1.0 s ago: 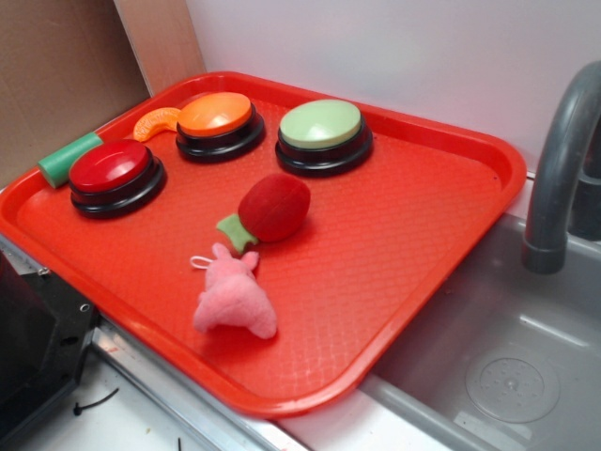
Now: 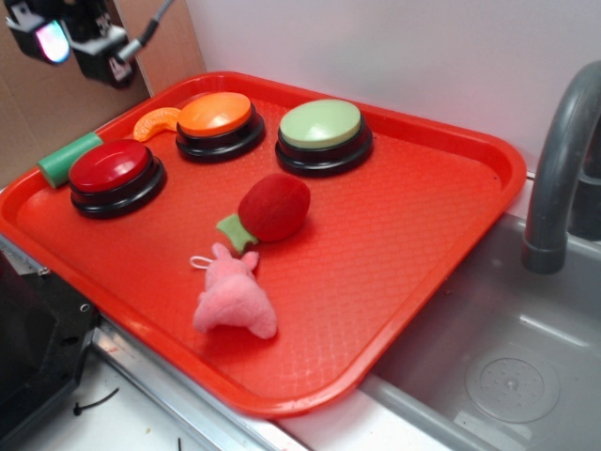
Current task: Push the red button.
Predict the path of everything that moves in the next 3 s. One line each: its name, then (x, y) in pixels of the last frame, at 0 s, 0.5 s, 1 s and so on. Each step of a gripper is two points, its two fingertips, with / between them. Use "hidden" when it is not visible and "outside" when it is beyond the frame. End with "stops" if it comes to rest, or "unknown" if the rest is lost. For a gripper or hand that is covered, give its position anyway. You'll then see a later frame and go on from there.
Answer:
robot's right gripper: (62, 55)/(117, 72) (97, 132)/(142, 154) (96, 140)/(138, 166) (104, 143)/(146, 168) (62, 105)/(109, 124) (50, 67)/(100, 83) (39, 46)/(90, 59)

